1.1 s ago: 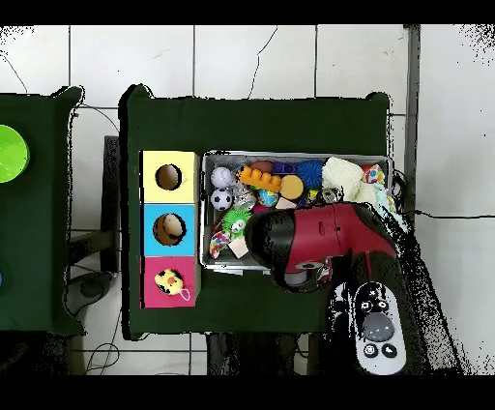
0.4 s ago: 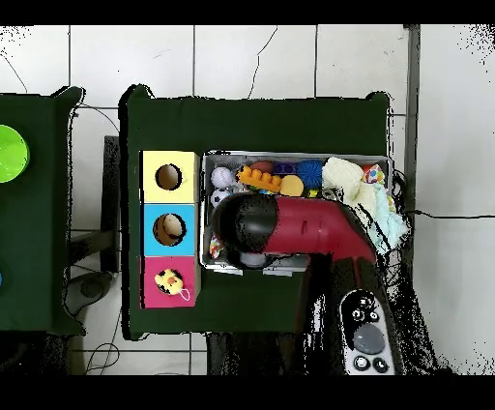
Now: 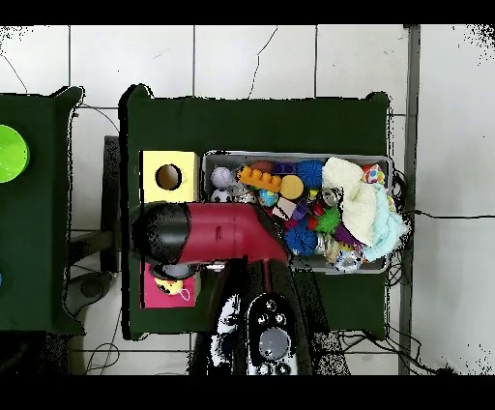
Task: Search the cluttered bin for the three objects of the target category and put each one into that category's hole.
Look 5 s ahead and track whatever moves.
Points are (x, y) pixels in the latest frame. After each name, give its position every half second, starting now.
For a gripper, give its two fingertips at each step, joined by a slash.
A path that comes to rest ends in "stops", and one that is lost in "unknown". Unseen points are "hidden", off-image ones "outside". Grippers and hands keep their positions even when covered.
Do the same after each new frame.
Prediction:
robot gripper: (180, 261)/(188, 261) (150, 278)/(158, 278) (164, 285)/(172, 285) (168, 283)/(176, 283) (168, 282)/(176, 282) (169, 281)/(177, 281) (169, 278)/(176, 278) (169, 278)/(176, 278) (168, 279)/(176, 279) (168, 280)/(175, 280) (166, 283)/(174, 283)

